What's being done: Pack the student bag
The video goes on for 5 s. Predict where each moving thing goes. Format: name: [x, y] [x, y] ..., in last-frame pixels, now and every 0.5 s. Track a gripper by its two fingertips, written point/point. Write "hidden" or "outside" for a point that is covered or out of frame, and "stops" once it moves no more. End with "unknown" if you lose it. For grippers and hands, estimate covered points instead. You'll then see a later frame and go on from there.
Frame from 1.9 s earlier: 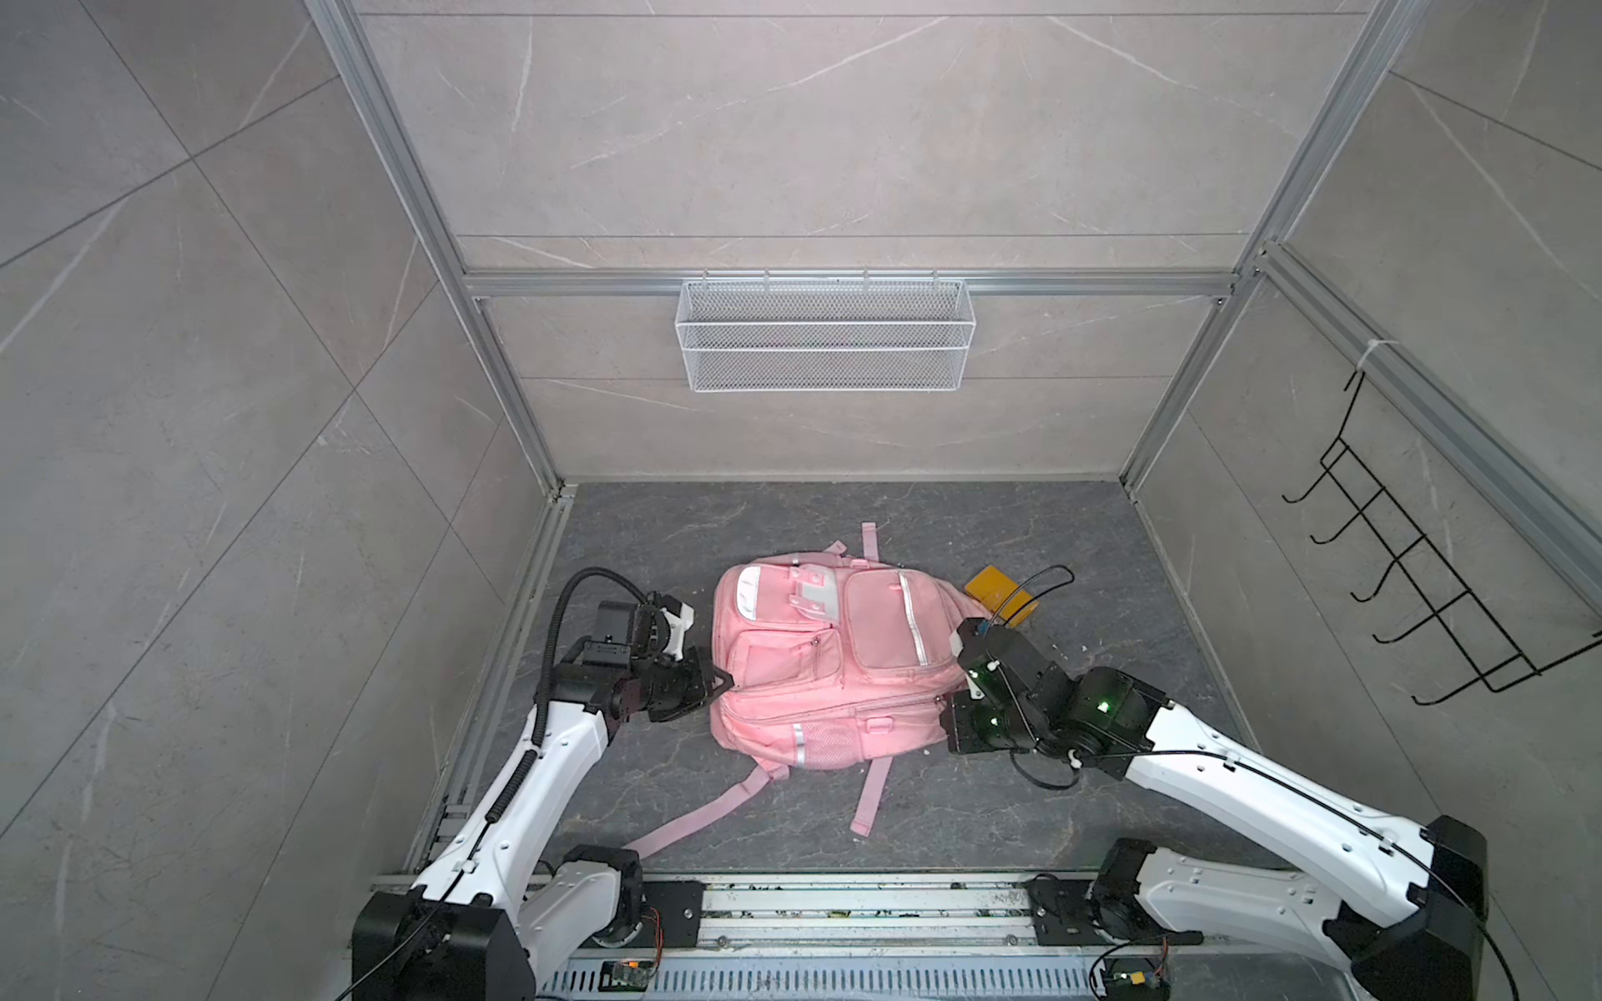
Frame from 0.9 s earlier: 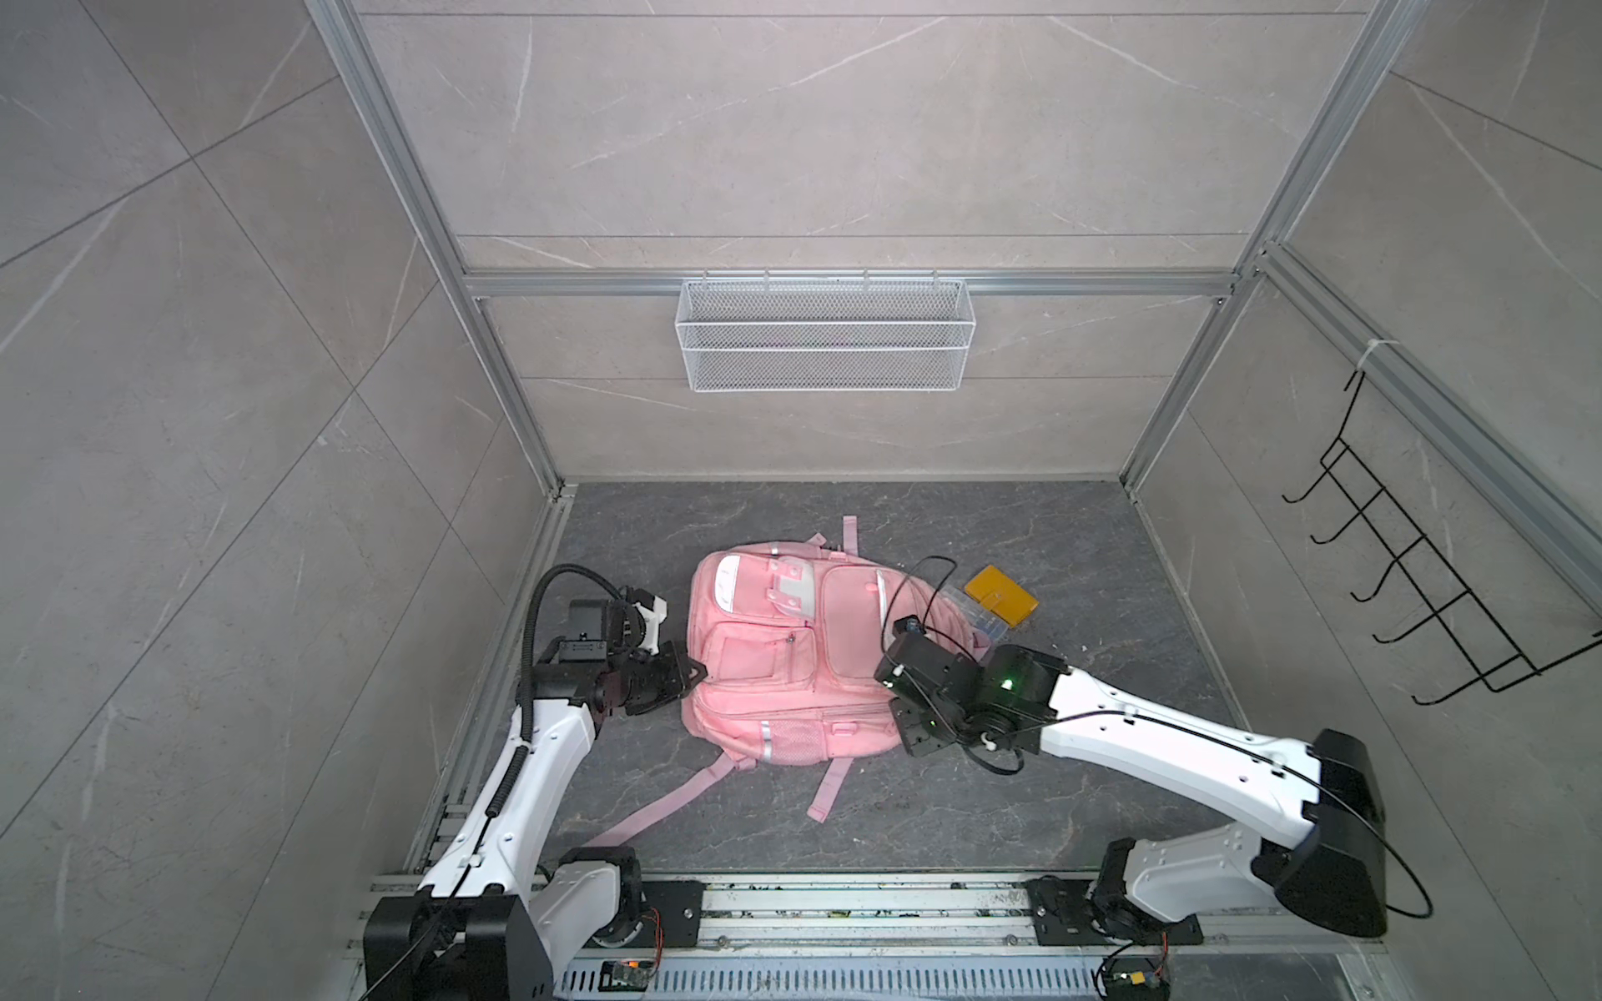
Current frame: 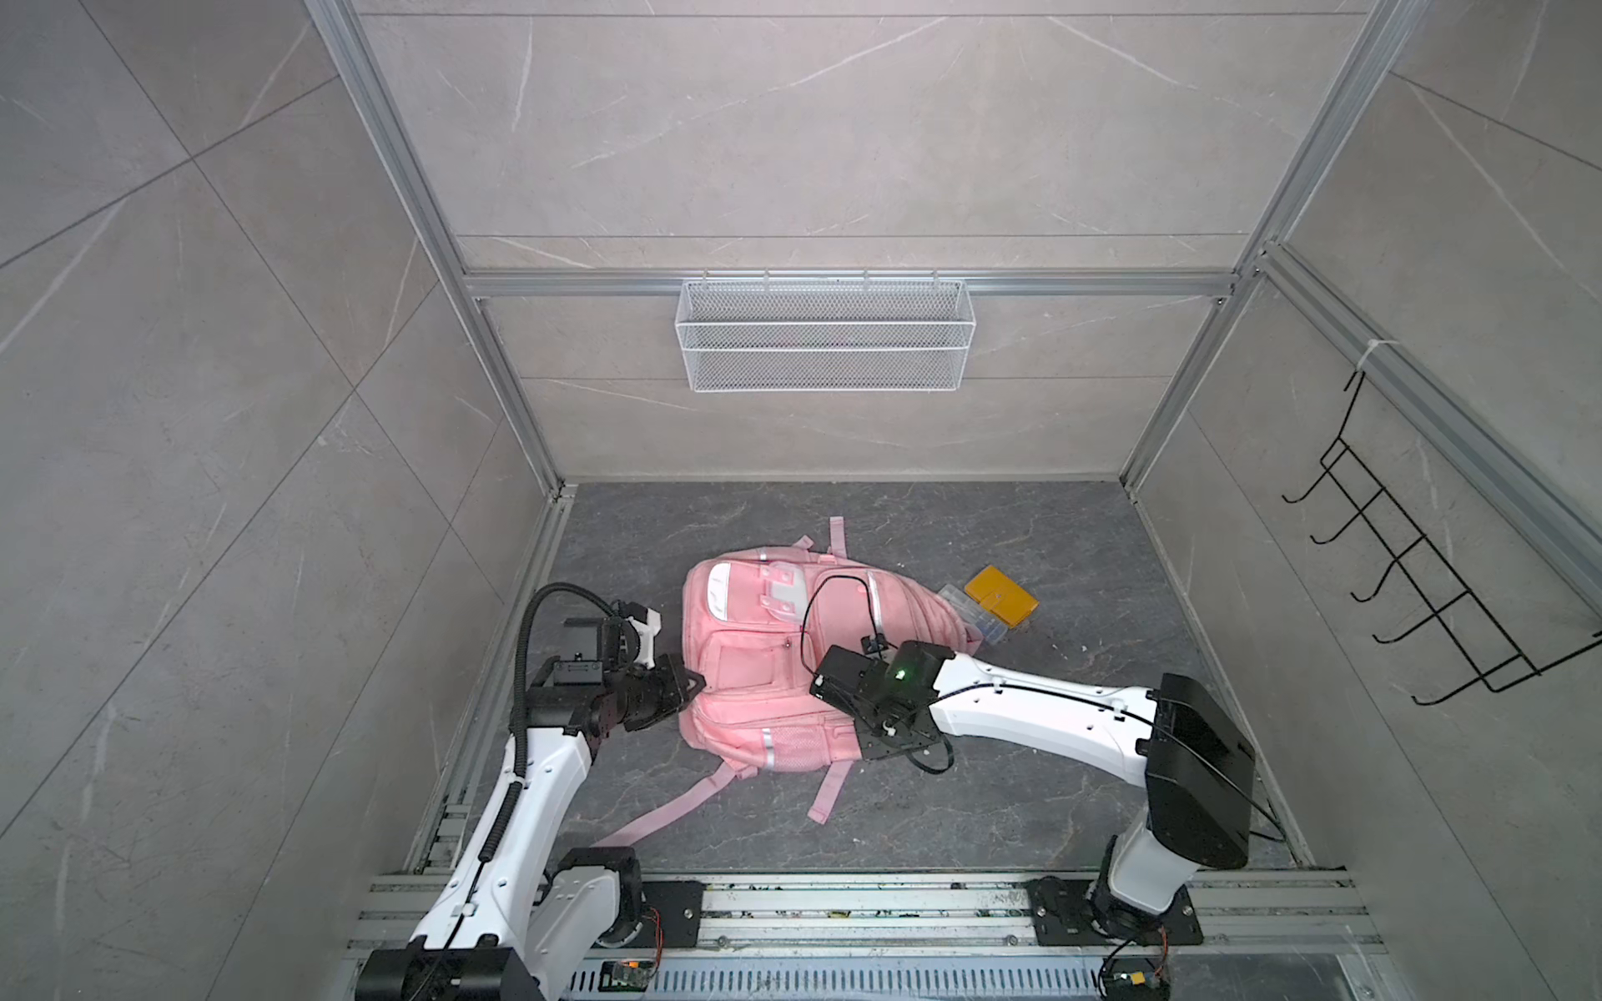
pink backpack: [818, 658] [816, 658] [816, 658] [816, 658] [816, 658] [816, 658] [813, 658] [813, 658] [809, 657] [804, 654] [784, 647]
robot's left gripper: [702, 680]/[702, 680] [701, 682]/[702, 681] [701, 682]/[702, 681] [701, 682]/[702, 681] [702, 681]/[702, 681] [701, 681]/[702, 680] [702, 681]/[702, 681] [702, 681]/[702, 681] [700, 681]/[700, 680] [696, 680]/[697, 680] [659, 643]/[717, 624]
robot's right gripper: [885, 735]/[903, 730] [880, 720]/[908, 712] [881, 716]/[902, 709] [889, 722]/[906, 717] [886, 723]/[909, 716] [891, 730]/[910, 724] [900, 725]/[911, 722] [897, 724]/[912, 718] [908, 717]/[912, 716] [945, 687]/[948, 687] [889, 703]/[892, 701]

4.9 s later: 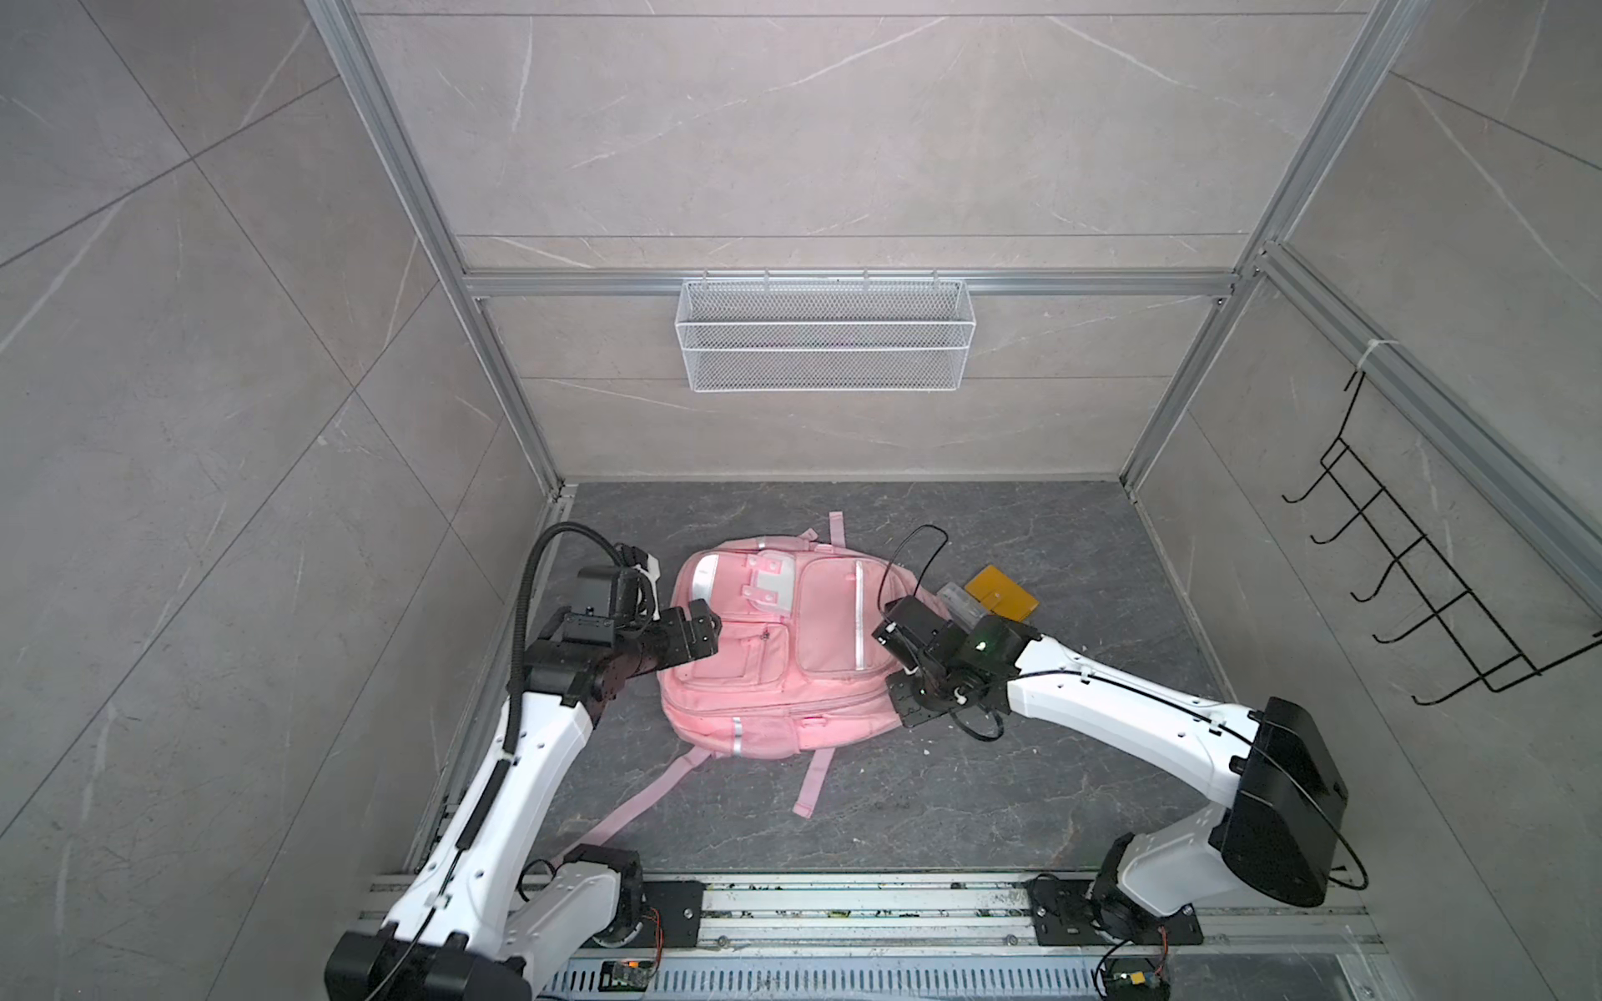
pink backpack: [796, 648] [738, 643] [731, 648] [731, 650] [733, 649] [737, 646] [743, 646] [747, 646] [751, 647] [756, 649] [766, 654]
robot's left gripper: [658, 638]/[716, 620] [706, 738]/[747, 705] [739, 712]/[740, 711] [730, 717]/[733, 715] [737, 709]/[739, 707] [752, 705]/[754, 703] [760, 704]/[762, 701] [762, 702]/[764, 700] [764, 698]/[766, 696] [758, 702]/[761, 700] [710, 693]/[754, 663]
robot's right gripper: [911, 695]/[913, 694] [789, 743]/[791, 741] [770, 756]/[772, 754] [880, 704]/[881, 703] [771, 781]/[809, 749] [765, 758]/[798, 740] [784, 753]/[807, 741] [783, 746]/[798, 738] [795, 740]/[798, 738] [868, 701]/[872, 700] [852, 708]/[854, 706]

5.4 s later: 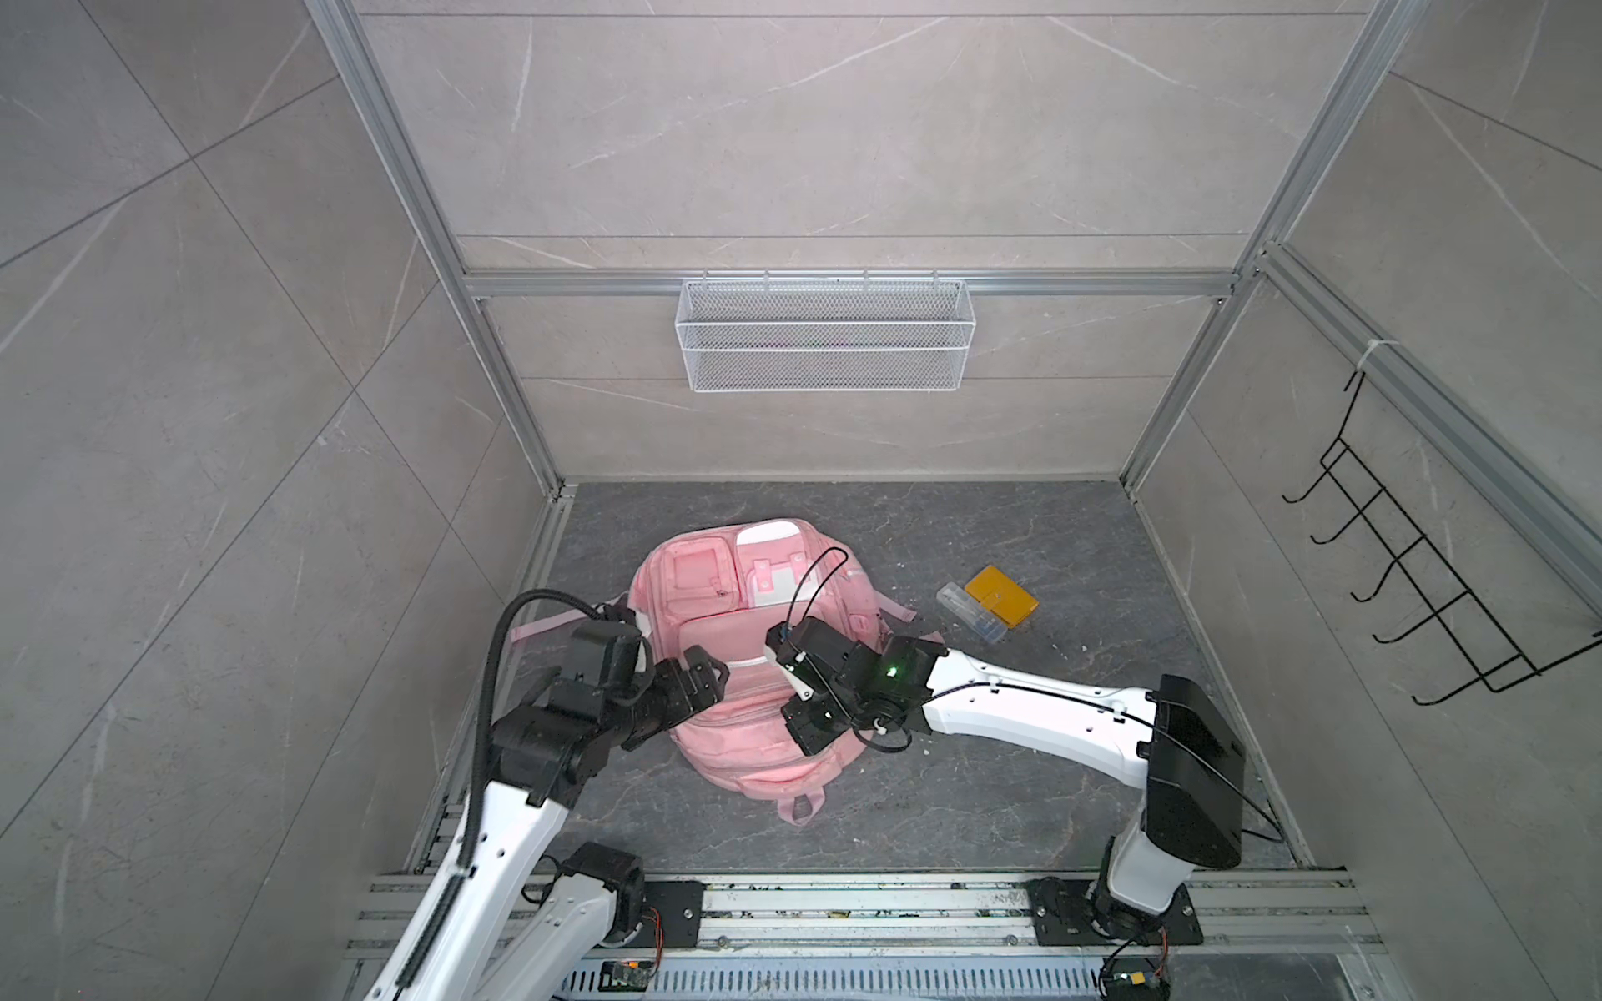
pink backpack: [758, 658] [755, 664] [757, 663] [763, 659] [768, 656] [770, 660] [776, 668] [778, 671] [781, 672] stops
robot's left gripper: [675, 701]/[728, 668] [710, 731]/[745, 697] [727, 706]/[728, 705] [738, 692]/[739, 691] [739, 699]/[740, 698] [734, 712]/[735, 711] [736, 716]/[737, 715] stops
robot's right gripper: [794, 721]/[797, 719] [756, 738]/[759, 736] [786, 735]/[789, 732] [864, 674]/[867, 673] [870, 638]/[872, 636] [842, 686]/[870, 651] [864, 692]/[887, 648] [848, 716]/[861, 672] [835, 729]/[843, 691] [841, 745]/[845, 722] [843, 736]/[844, 733]

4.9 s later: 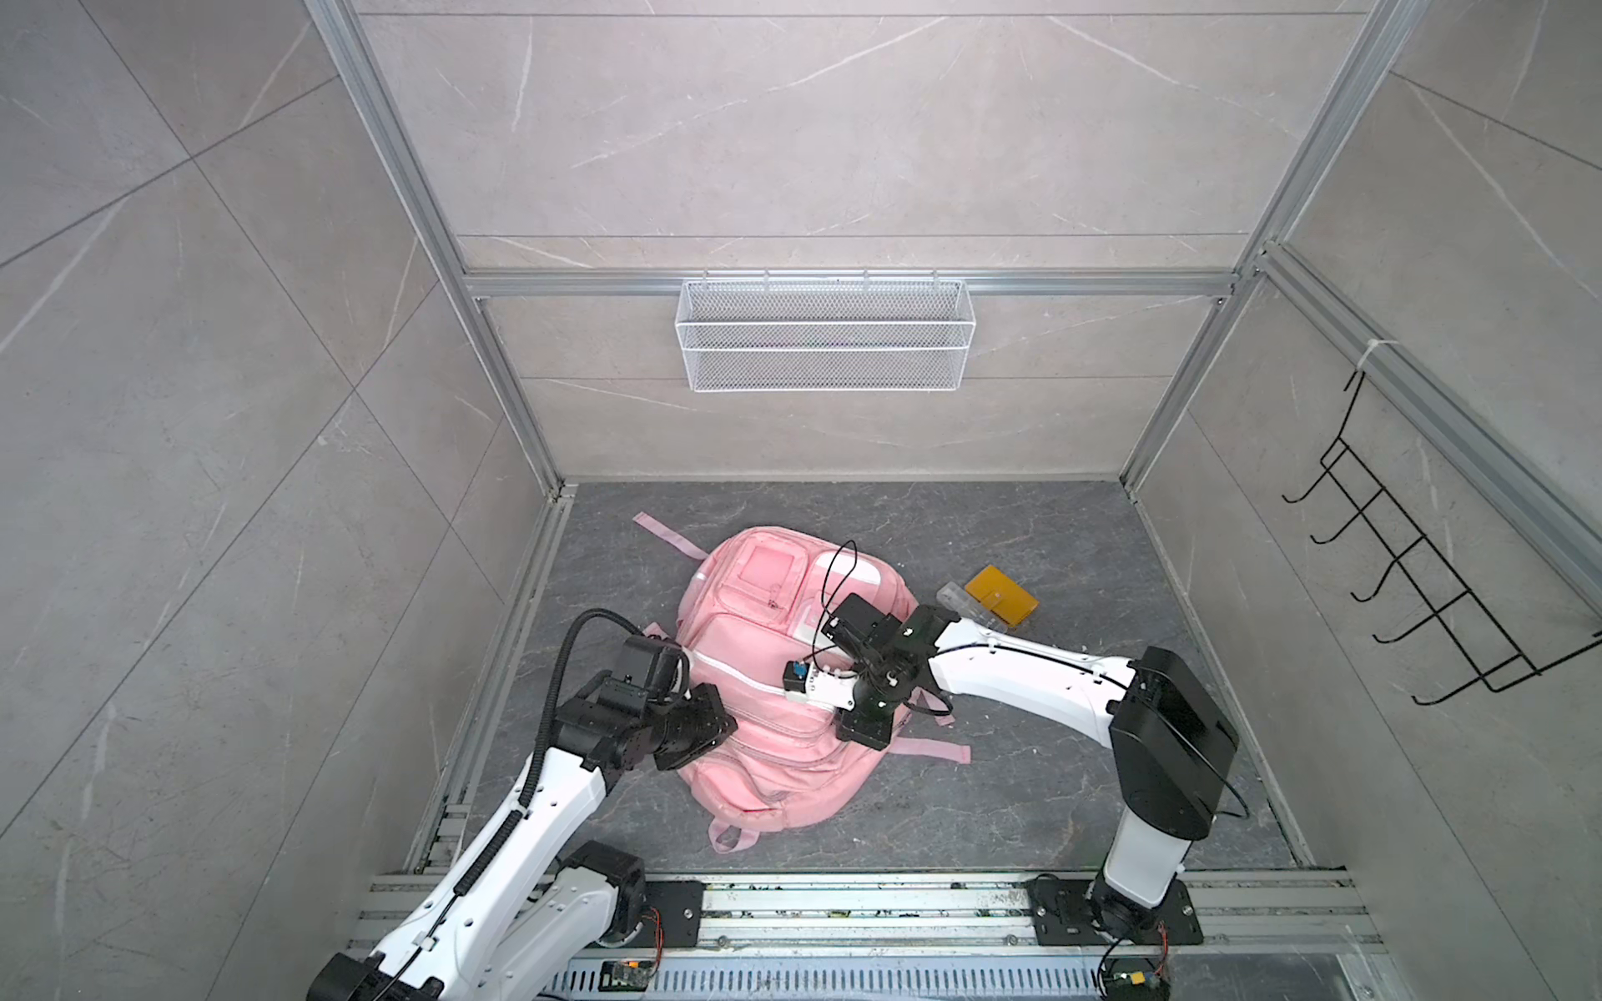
robot's left gripper: [736, 725]/[737, 724] [739, 730]/[753, 720] [715, 660]/[759, 646] [739, 654]/[750, 651] [747, 657]/[749, 656] [740, 649]/[742, 647] [736, 650]/[737, 648] [724, 660]/[725, 658] [731, 682]/[733, 680] [735, 663]/[770, 637] [756, 635]/[790, 628]
robot's right gripper: [841, 738]/[842, 734] [871, 704]/[872, 701] [894, 676]/[896, 674] [898, 676]/[899, 673] [904, 698]/[906, 695] [889, 738]/[890, 735] [883, 757]/[885, 754] [840, 775]/[842, 772] [849, 702]/[851, 700] [861, 662]/[864, 660] [865, 663]/[867, 661]

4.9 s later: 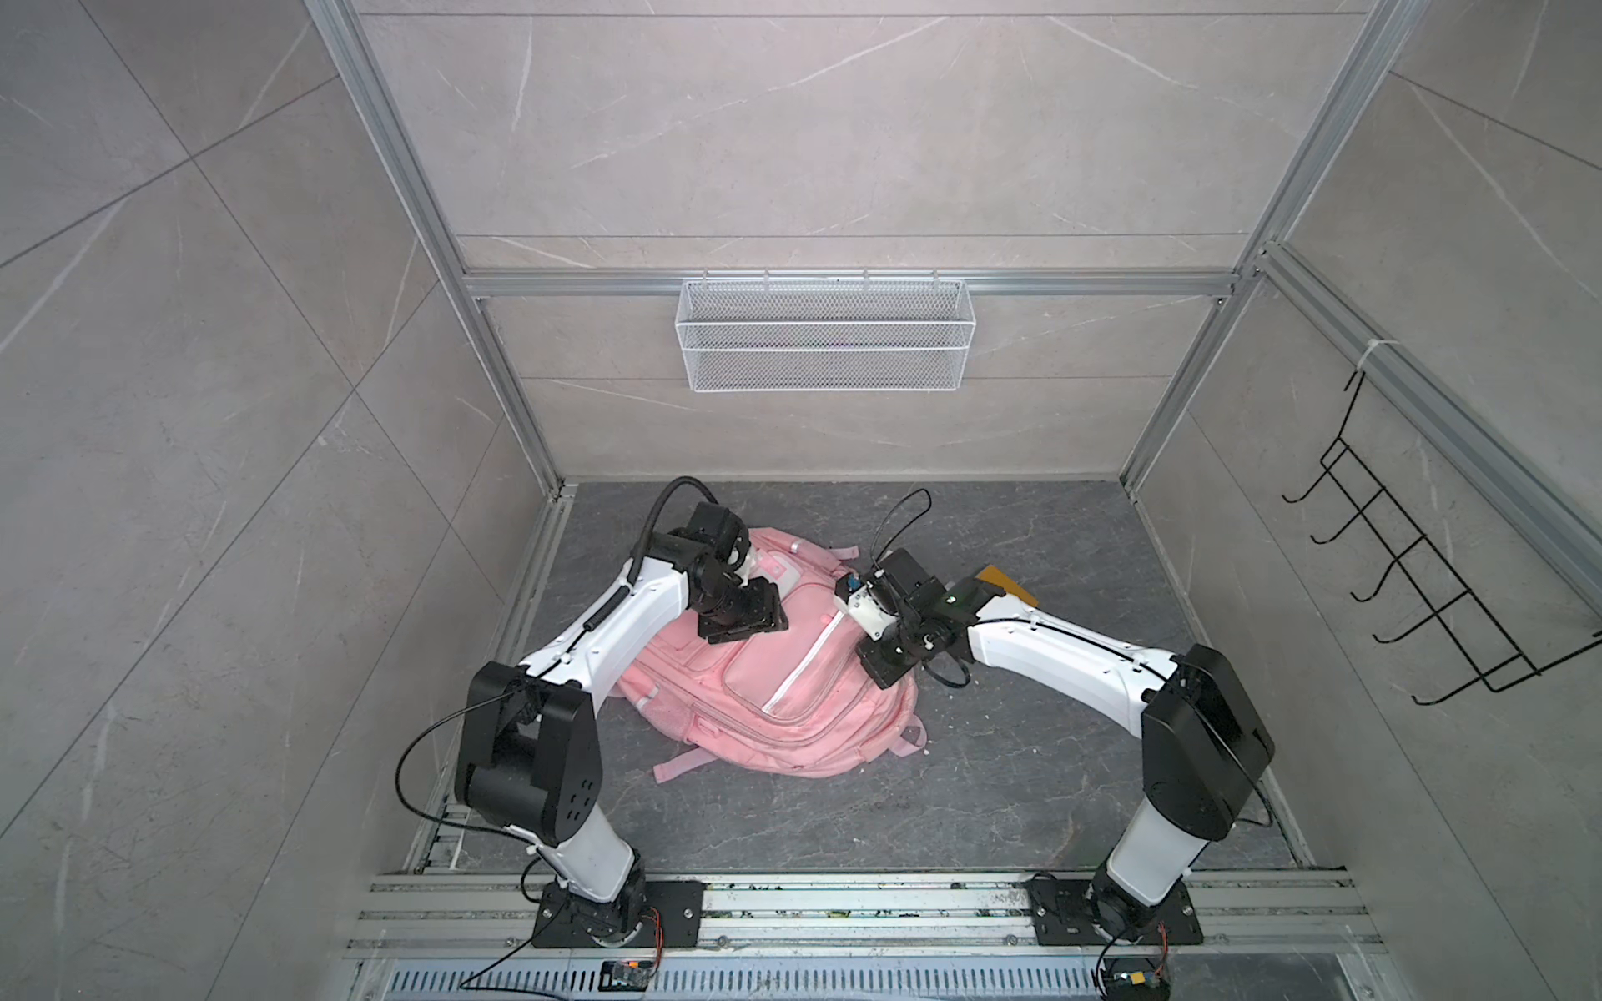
robot's left gripper: [755, 631]/[790, 623] [758, 643]/[791, 639] [752, 647]/[790, 650] [751, 651]/[802, 655] [736, 672]/[775, 668] [767, 673]/[768, 673] [767, 662]/[767, 662] [762, 663]/[762, 663] [754, 661]/[754, 660] [761, 645]/[761, 644] [772, 637]/[773, 636]
robot's right gripper: [865, 663]/[867, 661] [865, 668]/[867, 666] [865, 668]/[867, 666] [864, 666]/[866, 664] [862, 662]/[864, 660] [870, 657]/[872, 655] [867, 708]/[868, 705] [842, 752]/[843, 748] [817, 759]/[818, 756] [824, 725]/[827, 723] [845, 689]/[848, 688]

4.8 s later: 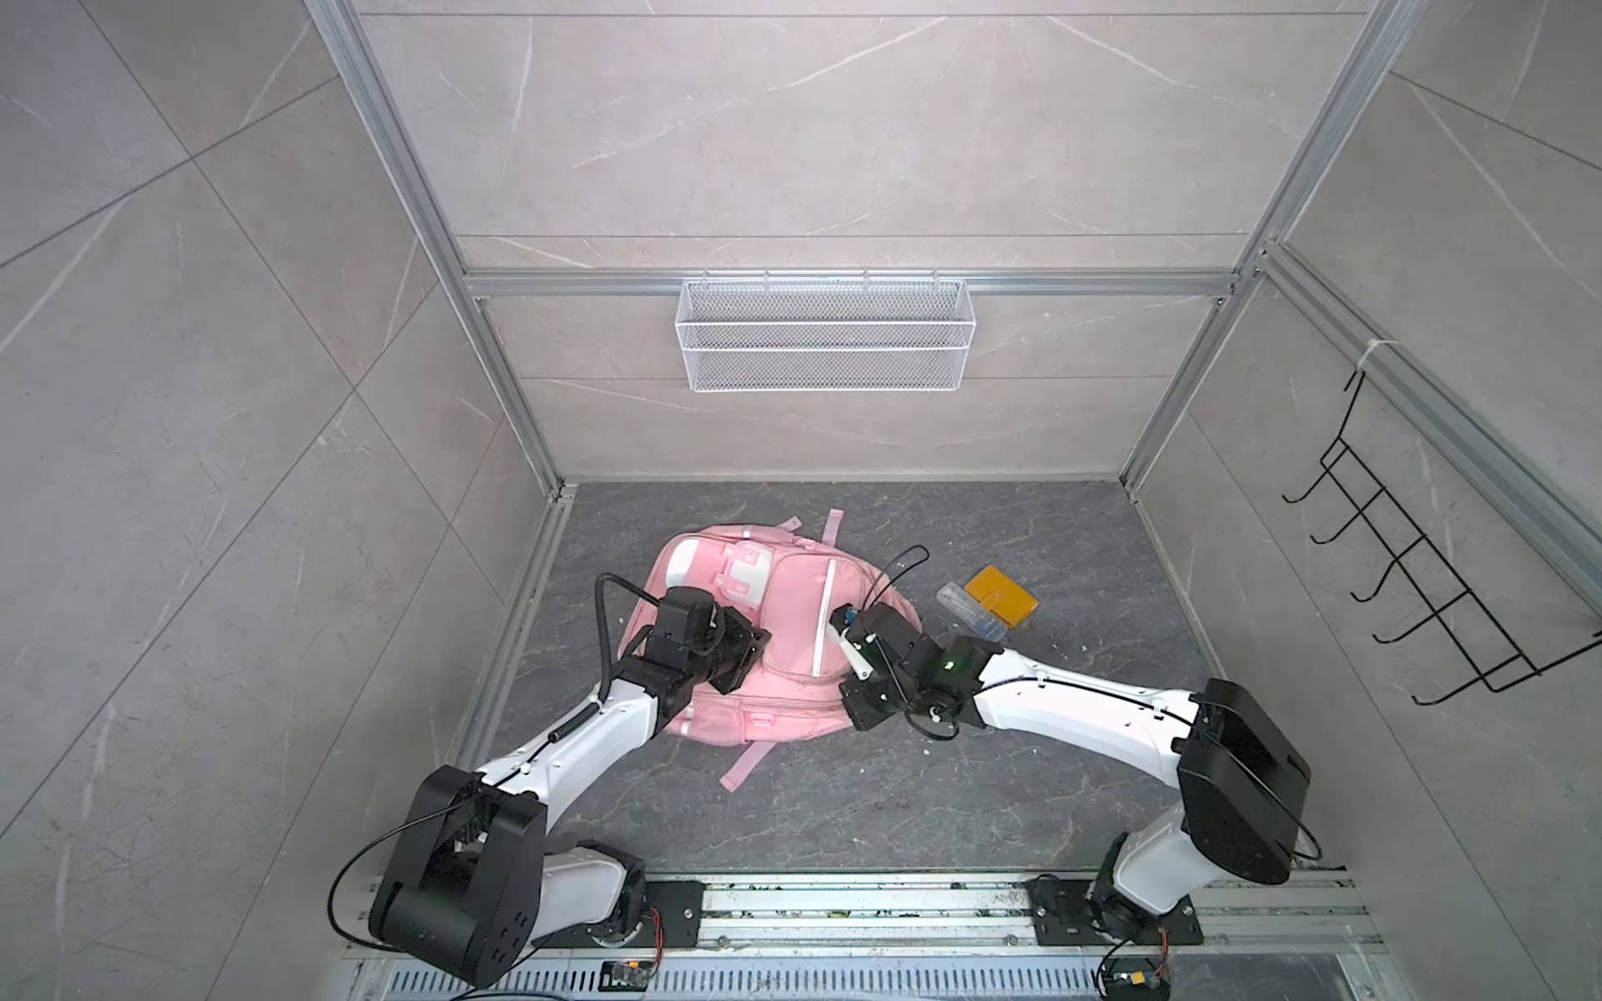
robot's left gripper: [771, 636]/[771, 635] [773, 640]/[773, 639] [768, 640]/[768, 639] [764, 640]/[764, 640] [757, 645]/[769, 623] [753, 639]/[797, 619] [812, 635]/[855, 624] [813, 633]/[856, 620] [813, 627]/[854, 612] stops
robot's right gripper: [843, 696]/[846, 694] [837, 707]/[840, 705] [818, 718]/[821, 717] [808, 729]/[813, 725] [863, 630]/[895, 619] [950, 603]/[995, 608] [947, 615]/[987, 611] [954, 619]/[991, 613] [952, 630]/[990, 622] [941, 650]/[973, 643] [930, 613]/[974, 607]

